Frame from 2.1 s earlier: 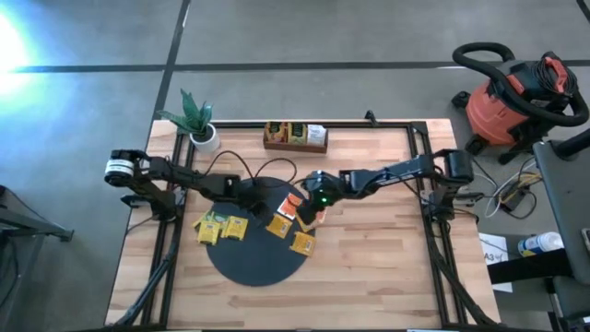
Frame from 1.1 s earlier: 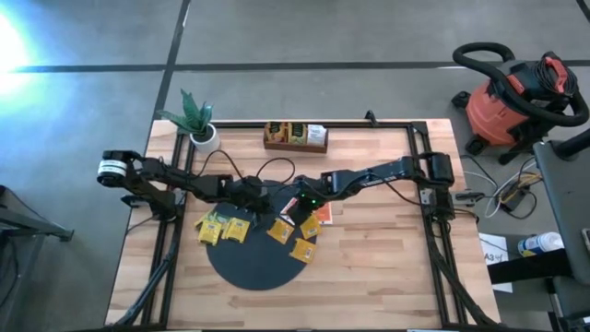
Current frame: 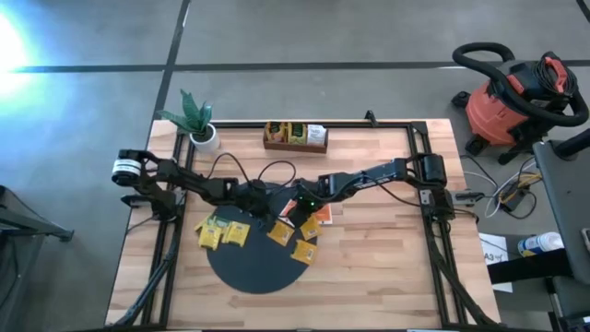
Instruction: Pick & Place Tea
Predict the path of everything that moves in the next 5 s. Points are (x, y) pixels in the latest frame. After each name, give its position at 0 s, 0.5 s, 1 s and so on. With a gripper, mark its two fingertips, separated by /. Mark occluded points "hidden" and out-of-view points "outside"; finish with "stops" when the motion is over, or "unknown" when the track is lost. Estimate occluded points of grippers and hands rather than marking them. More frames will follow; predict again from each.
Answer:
orange and white tea packet: (291, 211) (291, 209) (289, 208) (289, 209) (289, 209) (287, 207) (287, 204) (279, 196) (312, 146) (314, 136) (314, 136)
robot's left gripper: (276, 216)/(277, 218) (284, 214)/(285, 216) (285, 214)/(285, 217) (284, 206)/(285, 211) (284, 206)/(284, 213) (287, 209)/(286, 216) (288, 212)/(288, 213) (291, 198)/(291, 198) (307, 151)/(307, 151) (320, 133)/(320, 133) (316, 136)/(316, 136)
robot's right gripper: (299, 212)/(301, 210) (297, 213)/(299, 211) (297, 213)/(299, 211) (297, 213)/(299, 212) (297, 214)/(299, 212) (293, 212)/(295, 210) (291, 206)/(293, 204) (316, 177)/(319, 175) (334, 165)/(337, 163) (337, 171)/(339, 169) (343, 175)/(346, 173)

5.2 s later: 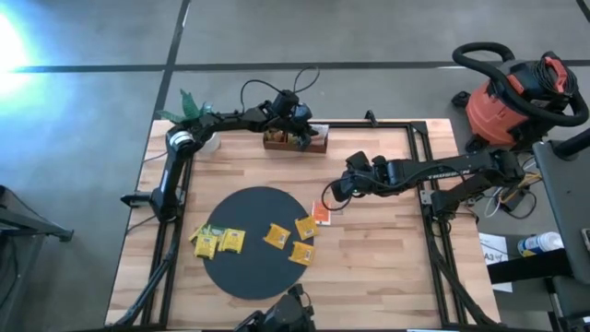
orange and white tea packet: (322, 213) (322, 213) (322, 213) (322, 213) (322, 213) (322, 213) (322, 213) (322, 213) (323, 214) (324, 212) (320, 187)
robot's left gripper: (318, 133)/(318, 133) (310, 139)/(310, 139) (309, 133)/(311, 136) (310, 118)/(312, 122) (311, 174)/(311, 178) (306, 210)/(305, 215) (316, 205)/(316, 210) (316, 202)/(316, 207) (315, 209)/(314, 213) (314, 211)/(314, 215) (308, 184)/(309, 189)
robot's right gripper: (345, 175)/(348, 173) (345, 172)/(348, 170) (344, 173)/(347, 171) (341, 182)/(343, 180) (338, 201)/(340, 199) (326, 232)/(328, 230) (329, 238)/(330, 234) (328, 230)/(329, 225) (328, 225)/(329, 215) (328, 221)/(329, 218) (328, 202)/(328, 202)

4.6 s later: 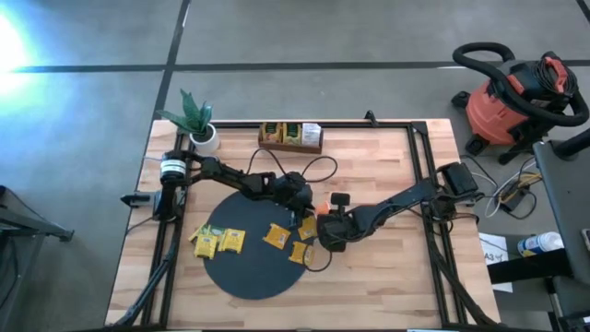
orange and white tea packet: (324, 212) (319, 181) (315, 150) (313, 131) (313, 130) (313, 130) (313, 128) (314, 126) (315, 126) hidden (315, 126)
robot's left gripper: (314, 210)/(314, 214) (301, 177)/(302, 182) (269, 164)/(271, 168) (258, 165)/(261, 168) (256, 162)/(259, 165) (256, 162)/(259, 165) (256, 162)/(259, 165) (256, 162)/(259, 165) (256, 162)/(259, 165) (255, 169)/(258, 172) (256, 187)/(258, 191)
robot's right gripper: (327, 219)/(327, 218) (325, 191)/(325, 191) (315, 143)/(315, 143) (312, 139)/(312, 139) (313, 145)/(313, 145) (317, 141)/(317, 141) (318, 138)/(318, 138) (317, 133)/(317, 132) (315, 120)/(318, 115) (301, 136)/(303, 132) (287, 189)/(287, 186)

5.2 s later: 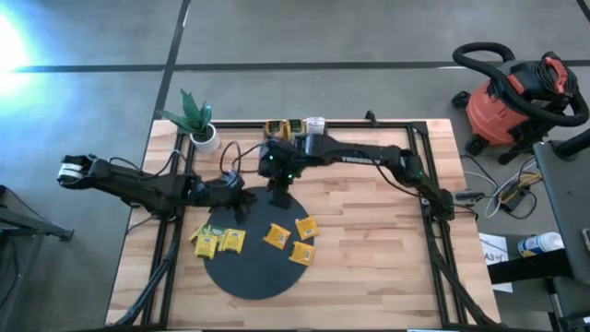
robot's left gripper: (256, 195)/(258, 199) (254, 209)/(256, 213) (270, 232)/(271, 236) (290, 258)/(292, 262) (296, 260)/(298, 263) (299, 255)/(301, 258) (299, 253)/(301, 256) stops
robot's right gripper: (269, 192)/(269, 189) (295, 218)/(296, 216) (317, 247)/(318, 245) (311, 252)/(313, 248) (311, 254)/(313, 250) (308, 258)/(309, 254) (307, 258)/(307, 257) (318, 258)/(319, 254) (318, 258)/(319, 255) (318, 259)/(319, 256) (322, 256)/(324, 253)

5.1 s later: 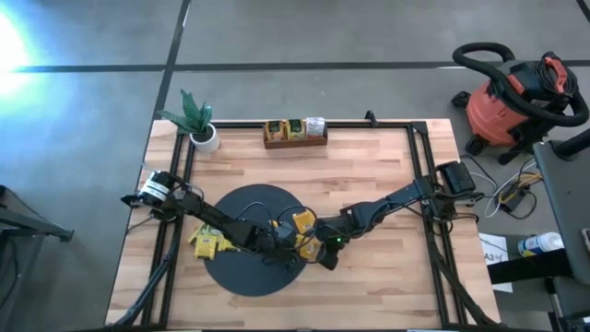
golden yellow tea packet: (309, 248) (307, 247) (307, 246) (308, 243) (311, 241) (317, 217) (324, 188) (321, 198) (315, 219) (301, 232) (308, 240)
robot's left gripper: (296, 251)/(298, 254) (296, 251)/(299, 254) (298, 247)/(301, 251) (299, 247)/(301, 250) (299, 240)/(302, 243) (285, 210)/(288, 211) (295, 191)/(297, 190) (295, 192)/(297, 191) (291, 189)/(294, 189) (289, 204)/(291, 206) (289, 211)/(290, 216)
robot's right gripper: (322, 255)/(324, 252) (313, 246)/(316, 240) (311, 247)/(315, 241) (307, 249)/(309, 246) (311, 246)/(311, 246) (329, 207)/(329, 207) (332, 188)/(332, 188) (334, 182)/(334, 182) (324, 208)/(324, 208) (305, 233)/(305, 233) (316, 240)/(316, 240)

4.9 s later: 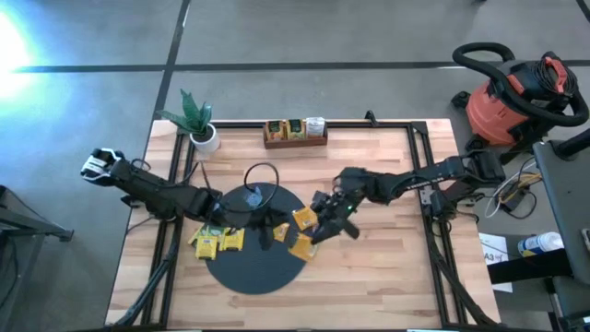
golden yellow tea packet: (303, 247) (328, 212) (333, 220) (329, 221) (328, 222) (325, 219) (324, 220) (324, 219) (289, 184) (272, 183) (261, 195)
robot's left gripper: (288, 215)/(289, 219) (296, 197)/(298, 203) (313, 185)/(314, 192) (319, 194)/(319, 200) (319, 201)/(319, 207) (318, 206)/(318, 212) (318, 211)/(318, 211) (317, 211)/(317, 211) (299, 187)/(299, 187) (265, 174)/(265, 174) (248, 201)/(248, 201)
robot's right gripper: (312, 243)/(312, 243) (335, 209)/(335, 209) (340, 215)/(340, 215) (336, 216)/(336, 216) (334, 217)/(334, 217) (331, 212)/(331, 212) (329, 212)/(329, 212) (327, 207)/(324, 208) (336, 216)/(327, 218) (312, 223)/(311, 222) (309, 187)/(311, 183)

